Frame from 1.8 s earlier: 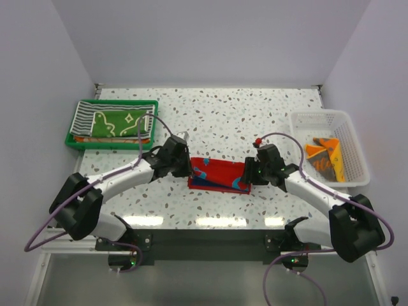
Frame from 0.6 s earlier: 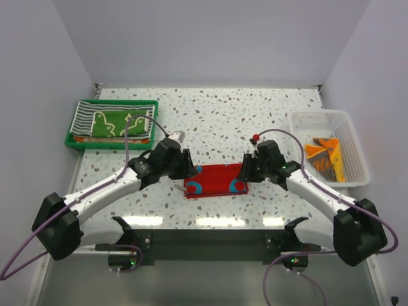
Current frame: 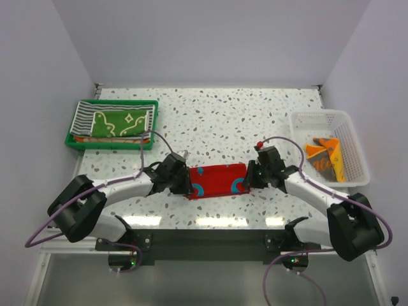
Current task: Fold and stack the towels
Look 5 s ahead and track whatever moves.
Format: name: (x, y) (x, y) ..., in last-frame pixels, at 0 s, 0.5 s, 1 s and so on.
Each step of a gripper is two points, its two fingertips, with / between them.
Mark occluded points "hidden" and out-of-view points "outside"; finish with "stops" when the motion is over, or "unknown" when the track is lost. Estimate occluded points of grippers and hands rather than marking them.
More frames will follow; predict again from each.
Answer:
red towel with blue pattern: (217, 181) (217, 181) (217, 181) (217, 181) (217, 181) (219, 180) (217, 180) (215, 180) (208, 170) (194, 150) (173, 136)
robot's left gripper: (190, 191)/(194, 191) (189, 192)/(194, 192) (180, 180)/(197, 178) (136, 159)/(155, 151) (131, 165)/(150, 157) (138, 167)/(155, 160) (165, 178)/(179, 169) (180, 183)/(192, 172) (191, 183)/(195, 180) (185, 155)/(185, 155) (145, 104)/(145, 104)
robot's right gripper: (242, 184)/(246, 184) (238, 168)/(240, 168) (230, 165)/(238, 164) (192, 196)/(203, 181) (187, 202)/(192, 190) (193, 194)/(193, 194) (191, 182)/(191, 182) (191, 186)/(191, 186) (191, 188)/(191, 188) (188, 193)/(199, 177) (198, 190)/(212, 172)

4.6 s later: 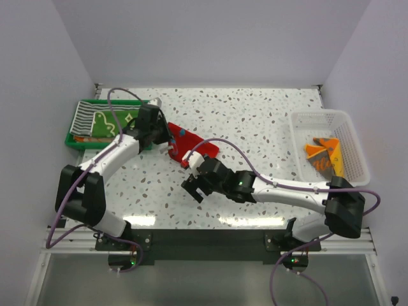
red towel with blue pattern: (191, 145) (167, 132) (143, 120) (127, 115) (123, 121) stops
robot's left gripper: (173, 138)/(174, 137) (138, 102)/(139, 102) (120, 98)/(121, 98) (104, 108)/(104, 108) (91, 120)/(111, 117) (113, 103)/(125, 102) (139, 121)/(144, 120) (143, 135)/(149, 133) (121, 117)/(142, 114) (130, 144)/(151, 144) (131, 150)/(150, 149)
robot's right gripper: (190, 191)/(202, 173) (201, 191)/(215, 173) (202, 191)/(216, 172) (202, 189)/(216, 171) (204, 187)/(218, 170) (221, 164)/(240, 152) (231, 172)/(250, 161) (231, 171)/(251, 160) (258, 134)/(282, 131) (313, 139)/(333, 150) (304, 153)/(320, 163)

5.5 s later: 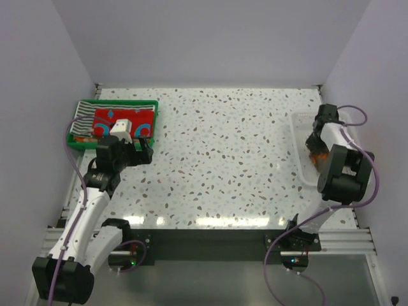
orange and grey crab towel: (328, 159) (282, 171) (239, 182) (238, 185) (238, 185) (222, 185) (215, 181) (215, 178) stops
robot's left gripper: (131, 151)/(152, 151) (131, 151)/(152, 150) (138, 153)/(158, 153) (184, 166)/(201, 172) (222, 183)/(229, 188) (213, 190)/(215, 192) (186, 196)/(188, 196) (188, 166)/(203, 168) (200, 126)/(213, 132) (205, 127)/(216, 134) (207, 130)/(216, 135)
robot's right gripper: (313, 151)/(313, 151) (252, 99)/(252, 99) (206, 207)/(215, 194) (252, 164)/(262, 163) (260, 160)/(270, 160) (254, 162)/(260, 162) (246, 153)/(246, 153) (258, 154)/(267, 155) (258, 146)/(266, 146) (258, 150)/(263, 150) (260, 150)/(260, 150)

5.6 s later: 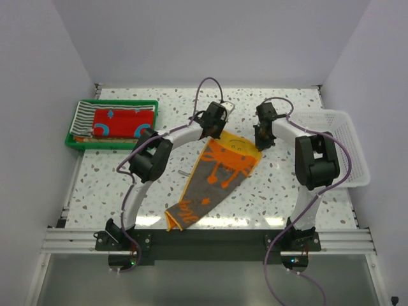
orange and grey crab towel: (215, 177) (222, 152) (230, 107) (231, 113) (223, 138) (215, 136) (212, 143) (211, 151) (211, 153) stops
robot's left gripper: (217, 134)/(218, 134) (205, 123)/(205, 123) (196, 58)/(196, 58) (194, 85)/(194, 85) (192, 73)/(192, 73) (193, 91)/(193, 91) (190, 111)/(190, 111) (184, 136)/(184, 136) (185, 139)/(185, 139) (183, 154)/(183, 154) (183, 160)/(183, 160)
robot's right gripper: (260, 150)/(260, 150) (254, 116)/(254, 116) (267, 69)/(267, 69) (286, 84)/(286, 84) (277, 75)/(277, 75) (247, 95)/(247, 95) (244, 115)/(244, 115) (239, 143)/(239, 143) (242, 135)/(242, 135) (239, 159)/(239, 159) (238, 159)/(238, 159)

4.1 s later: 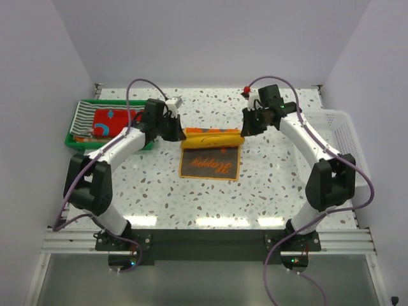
orange and grey crab towel: (211, 154) (210, 154) (210, 155) (210, 156) (210, 156) (210, 136) (210, 143) (210, 152) (210, 156) stops
robot's left gripper: (185, 138)/(185, 138) (183, 158)/(183, 158) (183, 159)/(183, 159) (183, 160)/(183, 160) (183, 153)/(183, 153) (185, 89)/(185, 89) (183, 107)/(183, 107) (181, 136)/(181, 136) (183, 155)/(183, 155) (182, 149)/(182, 149) (182, 166)/(185, 167)
robot's right gripper: (242, 135)/(242, 135) (239, 160)/(239, 160) (238, 158)/(238, 158) (238, 157)/(238, 157) (238, 148)/(238, 148) (241, 84)/(241, 84) (238, 108)/(238, 108) (238, 128)/(238, 128) (238, 144)/(238, 144) (238, 139)/(238, 139) (240, 158)/(240, 158)

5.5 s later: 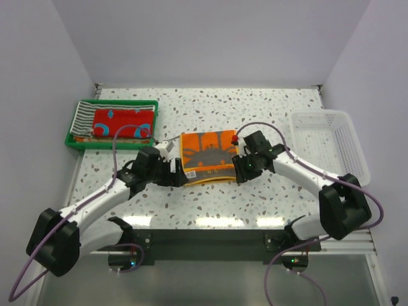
orange and grey crab towel: (209, 157) (211, 158) (212, 159) (218, 174) stops
robot's left gripper: (171, 178)/(188, 180) (180, 171)/(188, 171) (187, 178)/(192, 178) (178, 192)/(190, 193) (180, 143)/(193, 148) (182, 144)/(191, 149) (179, 143)/(188, 149) (181, 142)/(189, 149) (182, 142)/(190, 149) (184, 141)/(192, 147) (186, 144)/(191, 149)
robot's right gripper: (237, 181)/(243, 178) (235, 167)/(239, 166) (235, 176)/(238, 176) (241, 193)/(247, 192) (240, 145)/(248, 142) (239, 146)/(245, 142) (241, 148)/(245, 145) (237, 144)/(241, 140) (240, 147)/(240, 147) stops

